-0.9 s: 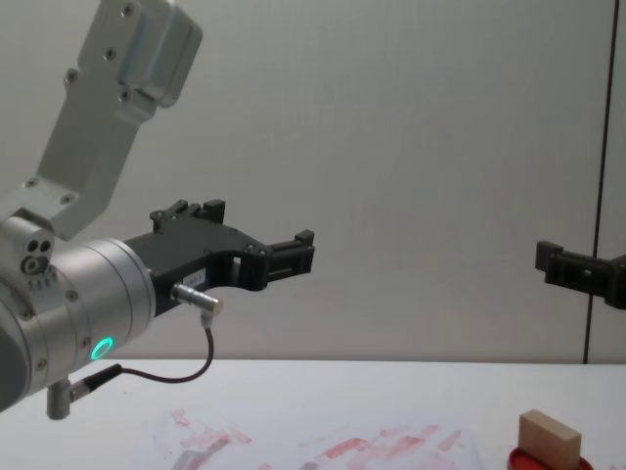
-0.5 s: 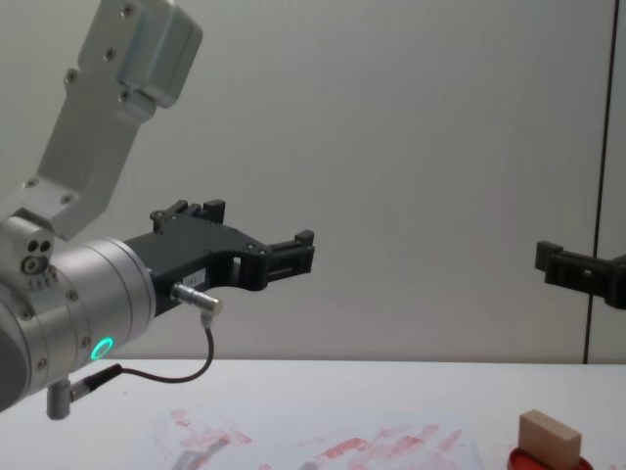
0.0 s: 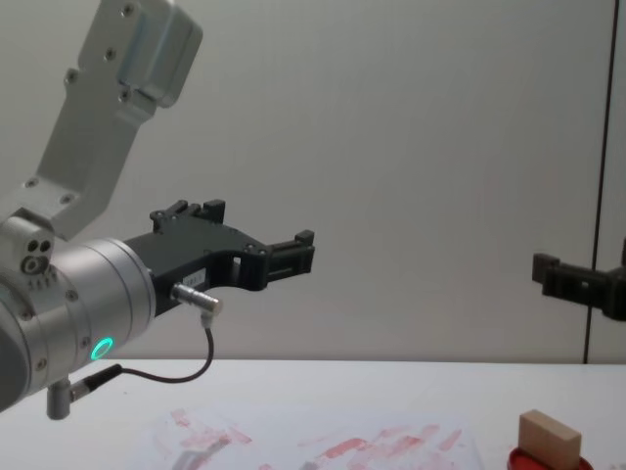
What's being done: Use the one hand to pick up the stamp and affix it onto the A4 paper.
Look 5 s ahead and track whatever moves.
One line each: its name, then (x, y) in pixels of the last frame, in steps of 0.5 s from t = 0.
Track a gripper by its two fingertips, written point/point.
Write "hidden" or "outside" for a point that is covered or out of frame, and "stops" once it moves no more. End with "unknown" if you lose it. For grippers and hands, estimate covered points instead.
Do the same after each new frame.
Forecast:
wooden block stamp: (550, 443) (550, 443) (550, 443) (550, 443) (550, 442) (538, 423) (492, 401) (459, 436) (454, 456) (454, 468) (462, 424)
robot's right gripper: (534, 270)/(617, 254) (533, 340)/(611, 318) (529, 399)/(602, 373) (522, 440)/(583, 417) (530, 438)/(559, 428) (525, 412)/(540, 406) (472, 386)/(488, 380) (441, 427)/(457, 419) outside/(452, 464) outside (436, 438)/(452, 430)

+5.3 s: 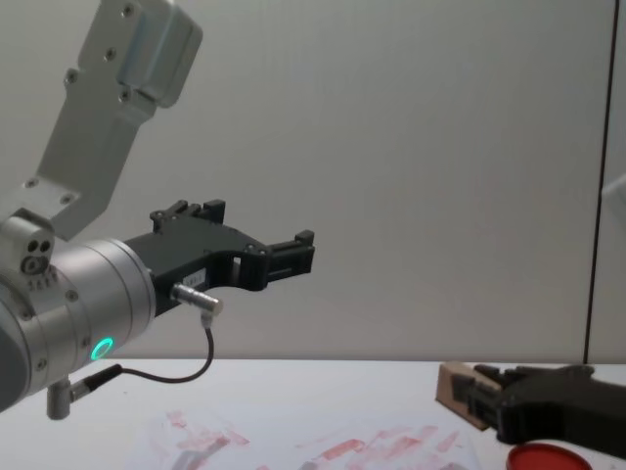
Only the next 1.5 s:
wooden block stamp: (468, 397) (506, 403) (529, 441) (537, 441)
robot's right gripper: (455, 385)/(471, 379) (492, 395)/(507, 388) (513, 432)/(529, 425) (521, 450)/(542, 440)

